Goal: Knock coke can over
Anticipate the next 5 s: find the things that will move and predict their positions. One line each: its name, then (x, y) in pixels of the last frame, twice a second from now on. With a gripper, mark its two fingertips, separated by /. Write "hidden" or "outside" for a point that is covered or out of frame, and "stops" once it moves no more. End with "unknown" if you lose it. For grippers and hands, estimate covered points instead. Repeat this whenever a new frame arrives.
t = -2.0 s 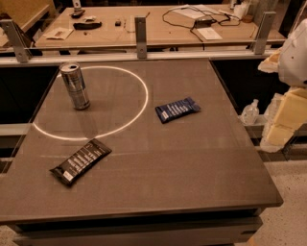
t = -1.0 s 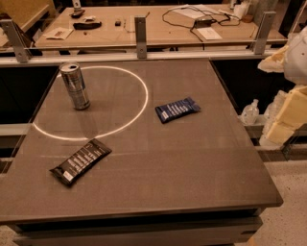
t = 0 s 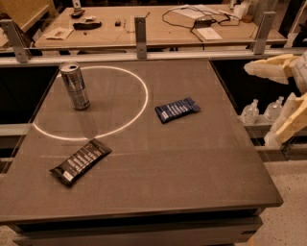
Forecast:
robot gripper: (268, 144)/(246, 68) (259, 150)/(240, 79) (245, 151)/(234, 89) (231, 144)/(224, 88) (221, 141)/(217, 86) (214, 138)/(213, 84) (198, 132)/(201, 82) (177, 123)/(183, 75) (157, 115)/(163, 71) (138, 108)/(145, 68) (123, 107)/(134, 68)

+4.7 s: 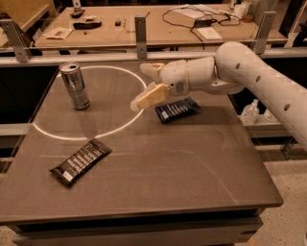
robot gripper: (133, 107)/(141, 67) (118, 107)/(130, 68) (103, 105)/(119, 68) (91, 104)/(109, 67) (81, 102)/(101, 66) (74, 104)/(96, 70) (71, 103)/(93, 70) (57, 99)/(80, 69) (56, 97)/(76, 70) (55, 90)/(65, 76) (55, 89)/(62, 76)

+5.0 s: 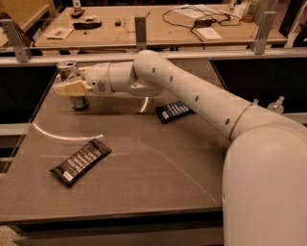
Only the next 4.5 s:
silver and blue slim can: (73, 85) (73, 77) (71, 67) (68, 56) (69, 54) (73, 58) (80, 72) (83, 89) (83, 100) (82, 110)
robot gripper: (55, 89)/(62, 76) (55, 82)/(63, 70) (54, 74)/(62, 62) (54, 68)/(60, 55) (62, 70)/(62, 56) (73, 77)/(65, 63) (87, 90)/(69, 78) (91, 106)/(71, 93) (90, 116)/(71, 103) (88, 125)/(71, 111)

